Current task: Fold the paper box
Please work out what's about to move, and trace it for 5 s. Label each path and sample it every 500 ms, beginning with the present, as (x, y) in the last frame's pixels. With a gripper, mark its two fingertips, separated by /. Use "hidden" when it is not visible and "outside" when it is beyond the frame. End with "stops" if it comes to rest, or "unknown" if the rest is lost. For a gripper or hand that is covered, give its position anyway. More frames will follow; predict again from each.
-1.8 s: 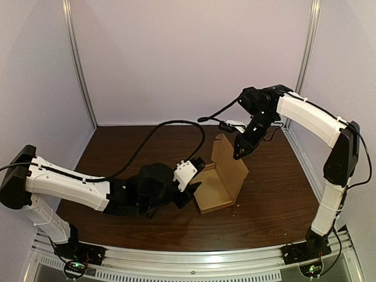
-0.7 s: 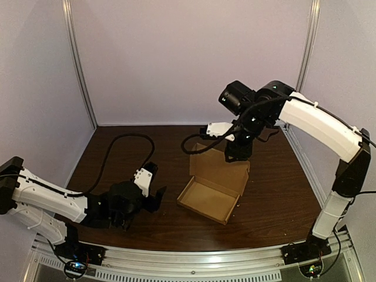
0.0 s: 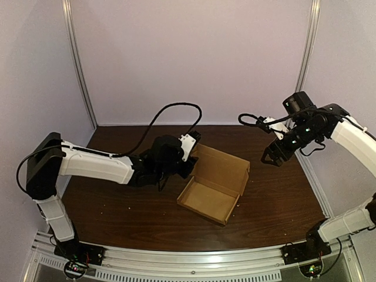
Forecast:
brown cardboard box: (215, 186) (216, 185) (214, 182) (206, 176) (197, 170) (192, 168) (193, 171) (193, 175) (194, 179) (193, 182) (191, 186)
left gripper: (198, 158)/(193, 155) (199, 158)/(194, 154) (197, 157)/(191, 154) (187, 156)/(182, 154) (178, 155)/(173, 153) (172, 156)/(167, 155) (172, 161)/(167, 160) (172, 167)/(167, 165) (171, 174)/(167, 173) (171, 179)/(167, 177) (169, 182)/(165, 181)
right gripper: (261, 160)/(264, 163) (253, 166)/(256, 169) (244, 168)/(246, 170) (233, 162)/(236, 164) (222, 156)/(225, 159) (215, 155)/(218, 157) (214, 161)/(216, 163) (212, 168)/(215, 169) (212, 175)/(214, 177) (212, 183)/(214, 184) (211, 185)/(216, 190)

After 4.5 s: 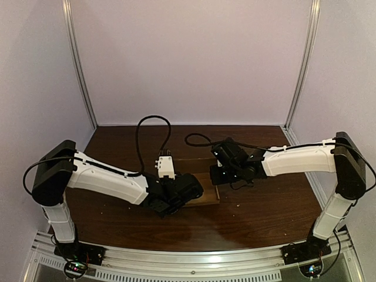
brown cardboard box: (193, 183) (190, 187) (192, 183) (194, 181) (199, 178) (205, 175) (209, 173) (210, 171) (208, 174) (205, 179) (205, 181)
left gripper: (171, 179)/(167, 177) (169, 183)/(165, 182) (169, 183)/(164, 182) (171, 183)/(167, 182) (175, 182)/(170, 181) (180, 178)/(176, 176) (185, 173)/(181, 172) (187, 167)/(183, 165) (186, 167)/(182, 165) (185, 172)/(181, 170) (185, 175)/(181, 173)
right gripper: (212, 183)/(214, 185) (211, 185)/(216, 191) (218, 199)/(221, 202) (237, 190)/(240, 192) (244, 178)/(247, 180) (242, 178)/(245, 179) (250, 182)/(253, 183) (238, 188)/(242, 191) (226, 194)/(229, 196) (227, 202)/(231, 205) (248, 202)/(251, 203)

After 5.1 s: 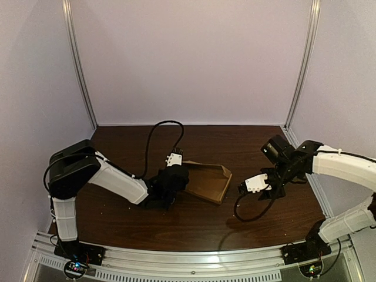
left gripper: (186, 175)/(182, 173) (186, 175)/(182, 173) (187, 173)/(183, 171) (188, 171)/(184, 170) (187, 176)/(184, 174) (184, 190)/(180, 186) (170, 194)/(167, 191) (171, 170)/(169, 168) (190, 180)/(188, 178) stops
right gripper: (258, 199)/(261, 200) (236, 178)/(239, 179) (233, 178)/(236, 179) (230, 178)/(233, 179) (224, 167)/(227, 168) (209, 174)/(211, 175) (208, 185)/(210, 187) (209, 186)/(211, 188) (212, 188)/(214, 189) (221, 190)/(223, 191) (230, 192)/(232, 193)

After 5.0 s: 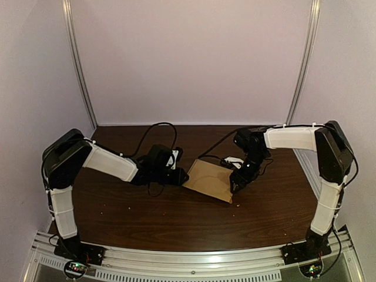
brown cardboard box: (209, 182) (209, 182) (209, 182) (209, 182) (207, 184) (205, 190) (205, 192) (220, 180) (236, 172) (239, 178) (236, 184)
left gripper: (189, 177)/(187, 176) (187, 177)/(186, 175) (183, 174)/(182, 172) (171, 181)/(170, 179) (164, 194)/(162, 192) (154, 199)/(152, 197) (158, 199)/(156, 197) (161, 199)/(159, 197) (176, 192)/(174, 190) (188, 186)/(186, 184) (187, 190)/(185, 188)
right gripper: (231, 192)/(233, 193) (229, 192)/(232, 193) (231, 190)/(233, 191) (231, 168)/(233, 169) (226, 174)/(228, 175) (227, 187)/(229, 188) (224, 186)/(226, 188) (233, 179)/(236, 182) (247, 175)/(250, 179) (258, 174)/(261, 176) (260, 170)/(262, 172)

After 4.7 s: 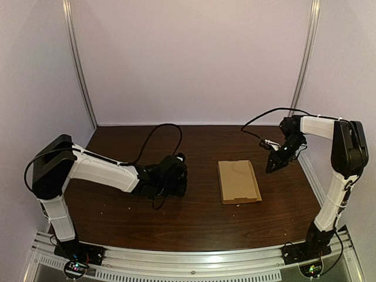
brown cardboard box: (239, 182) (233, 185) (227, 189) (221, 192) (212, 198) (204, 202) (204, 202) (202, 202) (201, 202) (206, 204) (212, 208)
left gripper: (186, 186)/(184, 184) (188, 194)/(186, 192) (189, 202)/(187, 200) (190, 207)/(188, 205) (185, 198)/(183, 196) (180, 190)/(179, 188) (172, 190)/(170, 187) (160, 198)/(158, 196) (159, 203)/(158, 201) (176, 202)/(175, 199) (197, 196)/(195, 194)
right gripper: (266, 172)/(268, 173) (255, 169)/(257, 170) (244, 165)/(246, 166) (234, 166)/(237, 167) (233, 185)/(235, 187) (233, 203)/(236, 204) (239, 206)/(241, 208) (229, 206)/(231, 207) (218, 183)/(221, 185) (218, 187)/(221, 188) (224, 201)/(226, 202)

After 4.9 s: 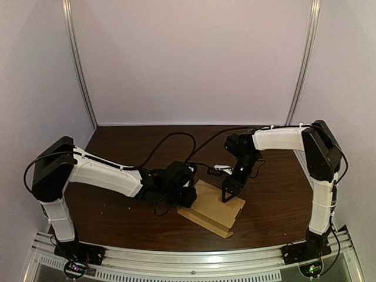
brown cardboard box: (211, 208) (219, 206) stops
left gripper: (196, 198)/(194, 196) (205, 183)/(203, 181) (186, 198)/(185, 196) (185, 197)/(183, 196) (186, 198)/(185, 196) (186, 198)/(185, 196) (187, 197)/(185, 195) (187, 197)/(185, 195) (186, 198)/(185, 196) (188, 196)/(187, 195) (190, 194)/(189, 192)
right gripper: (222, 201)/(224, 203) (239, 199)/(242, 200) (234, 223)/(237, 225) (228, 229)/(231, 231) (224, 232)/(227, 233) (226, 235)/(229, 236) (225, 234)/(228, 236) (222, 232)/(225, 233) stops

